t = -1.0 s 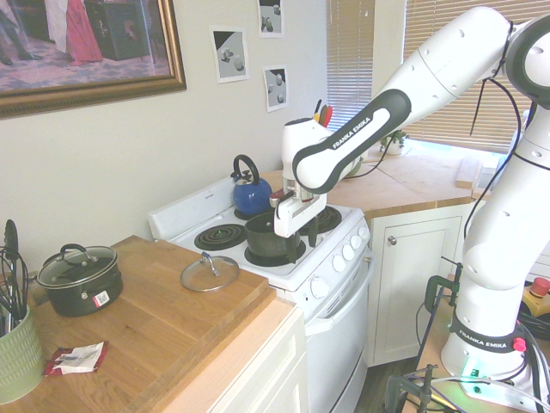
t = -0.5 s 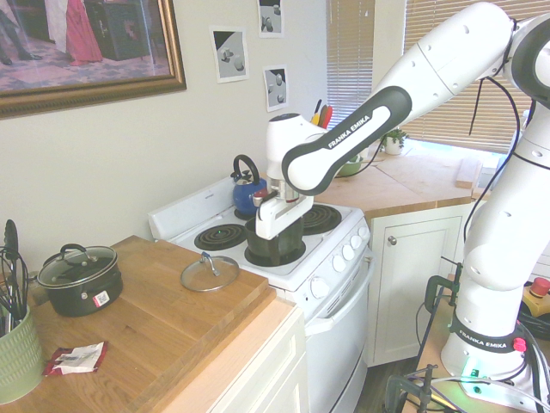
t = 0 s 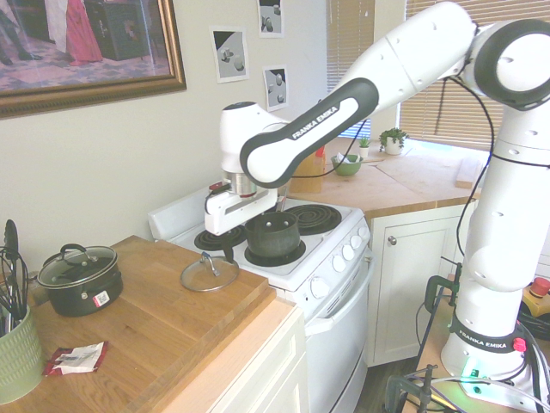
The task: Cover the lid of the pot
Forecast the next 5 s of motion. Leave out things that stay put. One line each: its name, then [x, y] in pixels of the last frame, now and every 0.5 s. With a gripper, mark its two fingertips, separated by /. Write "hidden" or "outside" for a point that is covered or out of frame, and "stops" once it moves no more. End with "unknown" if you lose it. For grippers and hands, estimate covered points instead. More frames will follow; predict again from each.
glass pot lid with metal handle: [210, 273] [210, 273] [210, 273] [210, 273] [211, 272] [213, 271] [217, 268] [222, 249] [227, 230] [233, 212] [251, 214]
robot gripper: [231, 263]/[261, 244] [193, 257]/[227, 239] [195, 264]/[227, 248] [199, 270]/[227, 256] [202, 268]/[225, 258] [206, 266]/[223, 260] [214, 262]/[220, 259] [219, 242]/[225, 239] [224, 222]/[231, 220] [230, 204]/[237, 202] [247, 206]/[254, 204]

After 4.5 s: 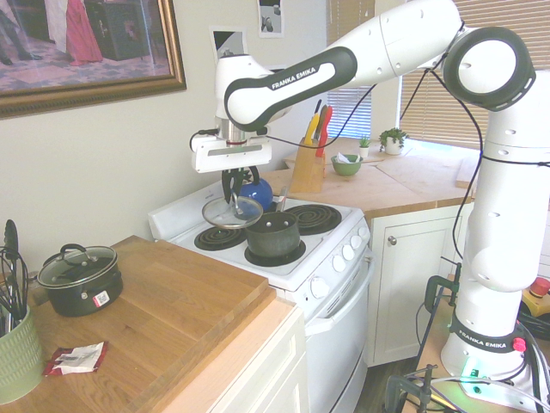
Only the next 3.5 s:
glass pot lid with metal handle: [232, 212] [250, 214] [267, 216] [271, 219] stops
robot gripper: [229, 204]/[235, 201] [246, 206]/[253, 204] [264, 209]/[270, 207] [268, 213]/[274, 212] [269, 219]/[275, 217] [269, 219]/[275, 217] [269, 218]/[279, 215] [266, 216]/[286, 212]

